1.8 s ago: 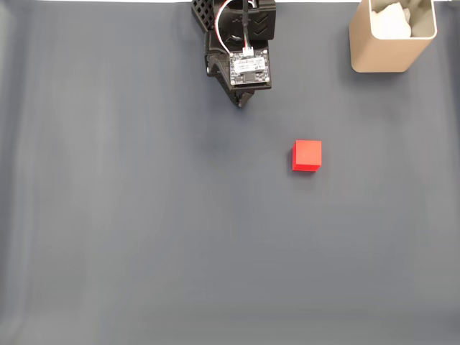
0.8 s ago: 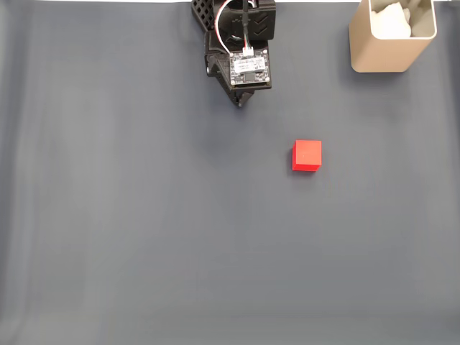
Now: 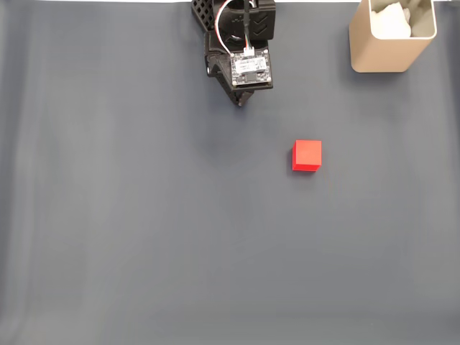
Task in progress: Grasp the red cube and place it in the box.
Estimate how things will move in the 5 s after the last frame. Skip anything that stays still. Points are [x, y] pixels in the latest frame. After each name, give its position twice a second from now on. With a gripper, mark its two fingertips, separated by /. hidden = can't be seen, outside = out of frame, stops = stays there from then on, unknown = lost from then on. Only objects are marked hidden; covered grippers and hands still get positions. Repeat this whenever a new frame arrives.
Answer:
black robot gripper: [239, 106]/[241, 106] [239, 106]/[241, 106] [239, 106]/[241, 106] [238, 103]/[241, 104] [231, 119]/[236, 120] [241, 129]/[247, 131] [274, 118]/[284, 119] [309, 107]/[331, 106] [310, 127]/[346, 123] [301, 142]/[354, 138] [293, 155]/[361, 150]

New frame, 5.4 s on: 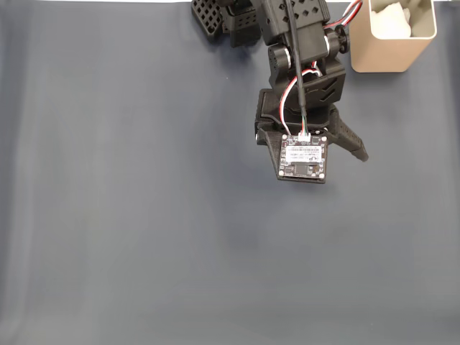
black robot gripper: [286, 165]/[367, 160] [280, 157]/[353, 150] [281, 157]/[353, 149] [282, 158]/[354, 149] [292, 159]/[367, 144] [296, 161]/[372, 144] [296, 162]/[373, 146] [296, 165]/[335, 159] [299, 168]/[330, 161] [300, 170]/[334, 162] [291, 150]/[348, 143]

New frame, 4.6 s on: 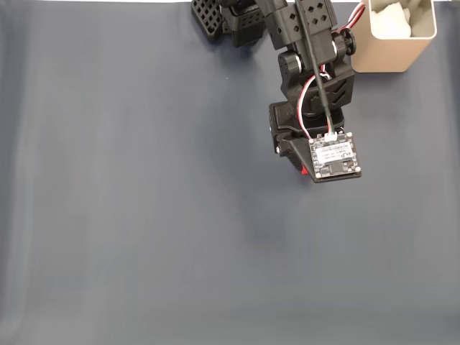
black robot gripper: [300, 170]/[335, 162] [289, 145]/[351, 138] [286, 134]/[353, 123] [283, 131]/[356, 116] [280, 144]/[358, 127] [280, 159]/[358, 139] [283, 161]/[360, 141] [286, 164]/[362, 143] [290, 166]/[364, 144] [294, 167]/[367, 146] [297, 167]/[369, 147]

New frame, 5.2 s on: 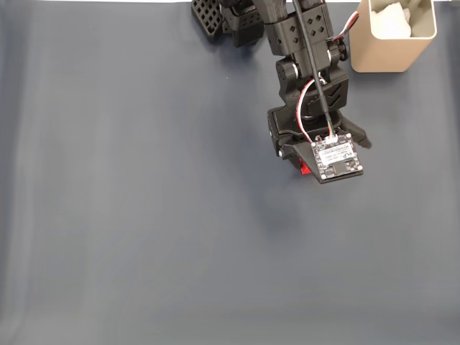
red cube: [313, 157] [313, 157] [313, 157] [313, 157] [311, 134] [327, 102] [353, 63] [380, 25] [395, 8] [404, 8] [411, 7]
black robot gripper: [299, 167]/[370, 147] [298, 164]/[329, 155] [298, 163]/[329, 155] [298, 162]/[329, 154] [296, 141]/[328, 130] [314, 110]/[341, 96] [345, 72]/[365, 56] [376, 34]/[389, 16] [393, 19]/[399, 0] [403, 19]/[406, 0] [410, 17]/[413, 0]

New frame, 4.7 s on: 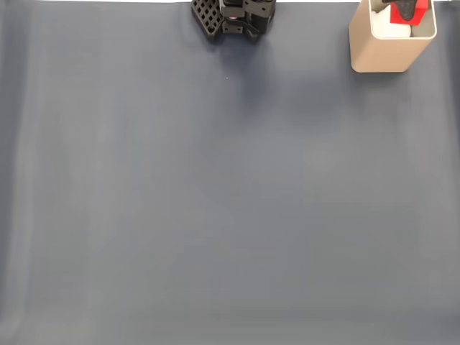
red cube: [409, 9] [413, 6] [416, 3] [405, 16] [386, 36] [380, 35] [380, 35] [380, 35] hidden hidden hidden
black robot gripper: [408, 19]/[410, 0] [412, 15]/[414, 0] [416, 10]/[418, 0] [418, 8]/[419, 0] [419, 9]/[419, 0] [419, 9]/[419, 0] [412, 26]/[414, 13] [372, 74]/[379, 59] [300, 129]/[307, 127] [271, 131]/[277, 130] [241, 133]/[247, 133]

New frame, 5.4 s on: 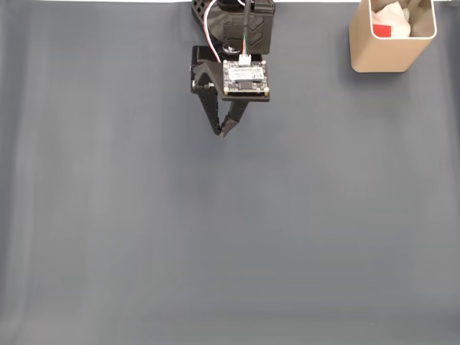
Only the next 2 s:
black robot gripper: [218, 134]/[223, 136] [223, 125]/[228, 127] [230, 111]/[234, 112] [234, 105]/[237, 106] [234, 104]/[238, 106]

